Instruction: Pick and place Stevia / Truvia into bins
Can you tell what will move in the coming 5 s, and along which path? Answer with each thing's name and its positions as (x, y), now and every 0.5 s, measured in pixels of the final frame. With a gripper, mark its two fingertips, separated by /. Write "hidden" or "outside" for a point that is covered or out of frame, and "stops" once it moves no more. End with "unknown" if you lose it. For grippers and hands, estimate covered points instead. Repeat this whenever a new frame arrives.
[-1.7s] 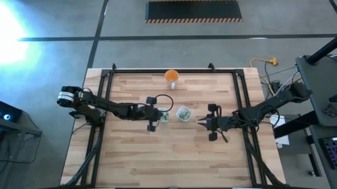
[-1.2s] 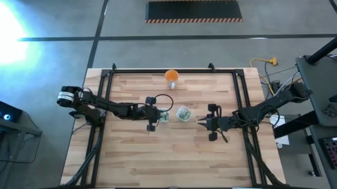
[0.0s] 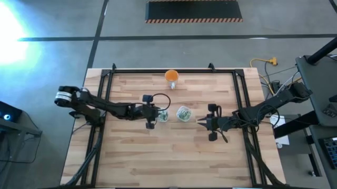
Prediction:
robot's left gripper: (160, 108)/(160, 112) (161, 110)/(161, 114) (162, 108)/(162, 112) (156, 97)/(158, 101) (144, 97)/(144, 101) (134, 99)/(134, 104) (126, 99)/(126, 104) (125, 99)/(126, 104) (126, 100)/(126, 104) (128, 101)/(128, 105) (131, 103)/(131, 108)
robot's right gripper: (198, 123)/(198, 121) (198, 123)/(198, 121) (197, 122)/(197, 121) (198, 114)/(199, 112) (204, 113)/(204, 111) (210, 112)/(210, 110) (218, 111)/(218, 109) (218, 112)/(218, 110) (217, 112)/(217, 110) (214, 107)/(214, 105) (213, 108)/(213, 106)

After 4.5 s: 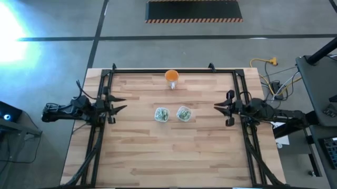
robot's left gripper: (128, 101)/(128, 105) (131, 103)/(131, 108) (131, 103)/(132, 108) stops

